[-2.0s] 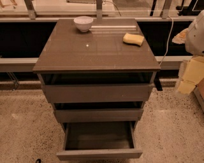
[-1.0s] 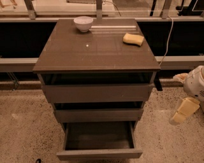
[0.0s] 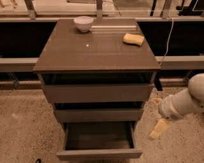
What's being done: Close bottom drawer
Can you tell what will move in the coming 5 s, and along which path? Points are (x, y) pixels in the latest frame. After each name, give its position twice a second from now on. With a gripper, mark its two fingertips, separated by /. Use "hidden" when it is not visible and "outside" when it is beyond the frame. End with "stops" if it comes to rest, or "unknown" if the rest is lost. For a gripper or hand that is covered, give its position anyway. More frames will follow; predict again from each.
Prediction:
robot gripper: (152, 100)/(149, 138) (148, 104)/(146, 142) (146, 112)/(143, 147) (144, 121)/(142, 156) (142, 120)/(138, 155) (136, 122)/(133, 157) (131, 124)/(127, 159) (118, 128)/(118, 162) (114, 131)/(114, 162) (110, 133)/(110, 162) (108, 133)/(107, 162)

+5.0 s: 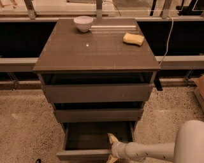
gray wooden drawer: (99, 141) (99, 141) (99, 141) (99, 140) (99, 140) (99, 139) (99, 137) stops
robot gripper: (108, 133)/(107, 162) (108, 133)/(106, 162) (108, 132)/(105, 160) (108, 130)/(104, 156) (108, 128)/(104, 154) (107, 126)/(104, 152) (107, 124)/(103, 150) (107, 125)/(103, 150) (106, 127)/(103, 151) (108, 131)/(105, 158) (108, 138)/(105, 160)

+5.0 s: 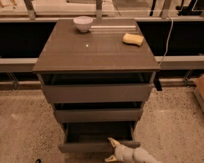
robot gripper: (108, 138)/(105, 160) (105, 145)/(104, 156) (103, 150)/(103, 152) (103, 151)/(103, 153) (103, 152)/(103, 153) (100, 154)/(100, 156) (97, 157)/(97, 159) (95, 156)/(95, 158) (93, 155)/(93, 157) (93, 152)/(93, 154) (91, 147)/(91, 149)

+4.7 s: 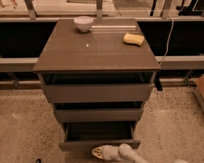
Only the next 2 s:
gray wooden drawer: (99, 134) (99, 131) (99, 128) (99, 126) (99, 124)
robot gripper: (92, 151)/(92, 152) (90, 146)/(90, 148) (87, 141)/(87, 143) (85, 138)/(85, 140) (84, 136)/(84, 138)

